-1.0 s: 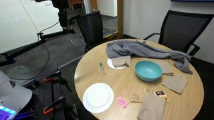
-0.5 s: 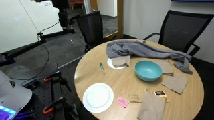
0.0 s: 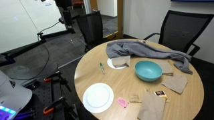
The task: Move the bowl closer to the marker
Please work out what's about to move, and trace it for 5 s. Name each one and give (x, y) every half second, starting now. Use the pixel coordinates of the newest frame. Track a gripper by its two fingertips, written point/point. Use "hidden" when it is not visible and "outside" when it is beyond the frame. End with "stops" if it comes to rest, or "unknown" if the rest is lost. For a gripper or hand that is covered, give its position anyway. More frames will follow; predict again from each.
gripper: (72, 32)/(71, 27) (84, 30)/(79, 26) (101, 29)/(89, 29) (123, 31)/(106, 34) (134, 37)/(116, 39) (138, 43)/(121, 45) (141, 53)/(125, 55) (144, 63)/(128, 64) (143, 63)/(128, 64) (141, 64)/(126, 65) (141, 66)/(127, 67)

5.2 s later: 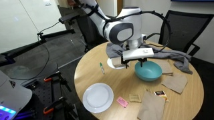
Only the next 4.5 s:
teal bowl: (148, 71) (148, 71) (147, 71) (144, 70) (133, 67) (124, 70) (120, 74) (119, 75) stops
gripper: (141, 66)/(127, 68) (138, 68)/(128, 70) (135, 70)/(133, 70) (131, 69)/(131, 69) (121, 64)/(120, 64) (112, 68)/(111, 68) (110, 70)/(107, 70) (120, 61)/(108, 62) (123, 48)/(107, 50) (122, 42)/(106, 44)

